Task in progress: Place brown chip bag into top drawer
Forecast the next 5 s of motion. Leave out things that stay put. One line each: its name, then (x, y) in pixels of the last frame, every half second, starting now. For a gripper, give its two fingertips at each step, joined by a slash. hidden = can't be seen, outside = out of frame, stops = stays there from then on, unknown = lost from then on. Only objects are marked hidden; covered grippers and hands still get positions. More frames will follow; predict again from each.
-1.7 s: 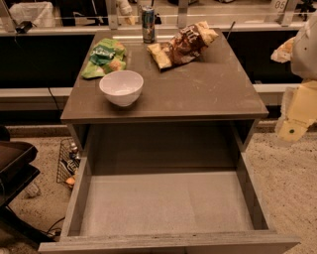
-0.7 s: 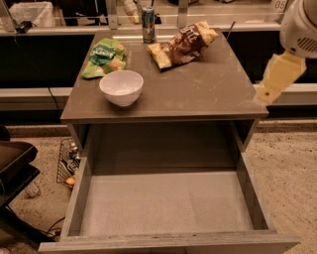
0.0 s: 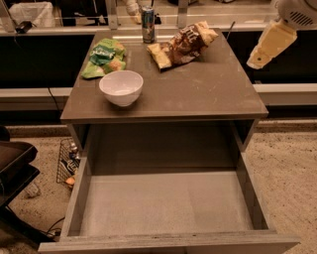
brown chip bag: (182, 46) (182, 46) (182, 46) (182, 46) (182, 46) (182, 46) (182, 46) (182, 46) (181, 46) (178, 46) (175, 45)
robot gripper with yellow fingers: (253, 67)/(250, 61) (247, 67)/(244, 60) (232, 62)/(231, 54) (214, 58)/(214, 50) (205, 56)/(204, 48) (199, 56)/(199, 47) (194, 57)/(193, 47) (186, 62)/(186, 48) (182, 65)/(182, 46) (180, 62)/(180, 45) (181, 54)/(180, 44)

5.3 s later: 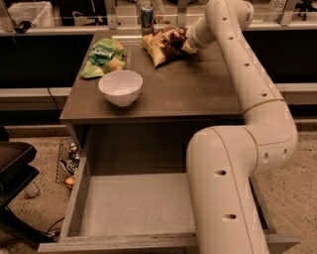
brown chip bag: (173, 44) (173, 43) (175, 39) (184, 23) (197, 5) (225, 0) (247, 0) (255, 30) (261, 48) (254, 106) (240, 155)
robot gripper with yellow fingers: (182, 49)/(180, 44) (182, 46)/(180, 41) (182, 39)/(181, 33) (192, 20)/(191, 16) (208, 0)/(207, 0) outside outside (283, 7)/(285, 5) (281, 30)/(284, 21) (272, 101)/(274, 89) (257, 156)/(260, 142)

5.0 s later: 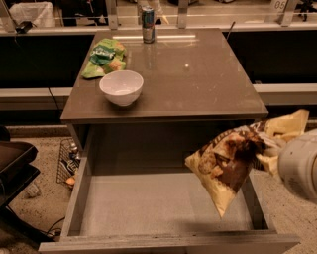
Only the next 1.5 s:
brown chip bag: (240, 155) (213, 170) (188, 173) (188, 174)
robot gripper with yellow fingers: (257, 156)/(260, 142) (228, 168)/(232, 158) (202, 169)/(206, 161) (202, 170)/(206, 161)

